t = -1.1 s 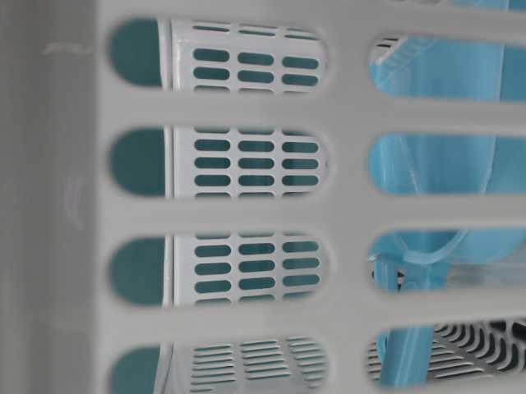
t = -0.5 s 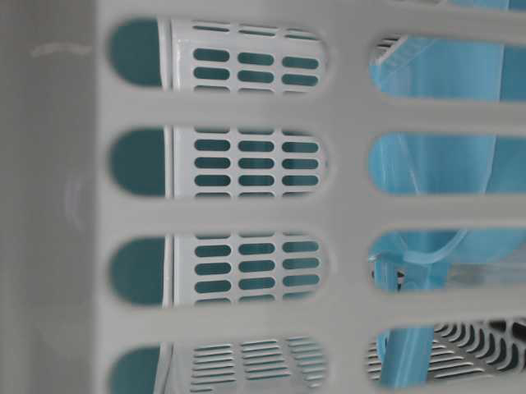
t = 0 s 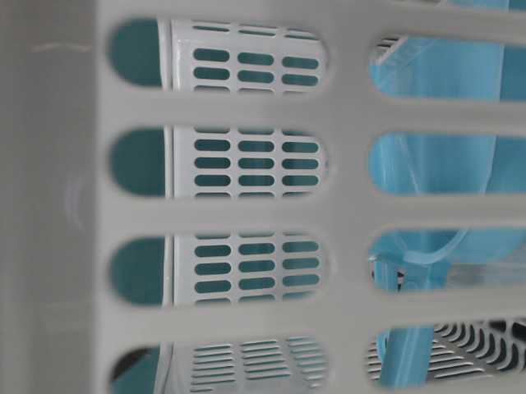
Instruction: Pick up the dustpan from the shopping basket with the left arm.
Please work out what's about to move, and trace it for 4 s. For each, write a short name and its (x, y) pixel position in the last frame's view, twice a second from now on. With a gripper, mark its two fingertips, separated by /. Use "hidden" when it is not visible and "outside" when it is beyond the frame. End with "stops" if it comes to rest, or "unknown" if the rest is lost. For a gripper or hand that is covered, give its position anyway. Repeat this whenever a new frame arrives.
blue plastic dustpan: (456, 156) (456, 156) (453, 153) (449, 150) (267, 154) hidden hidden hidden hidden
black robot gripper: (151, 350)/(158, 392) (279, 300)/(288, 353) (346, 294)/(354, 338) (397, 300)/(403, 330) (271, 281)/(265, 316) outside outside outside outside

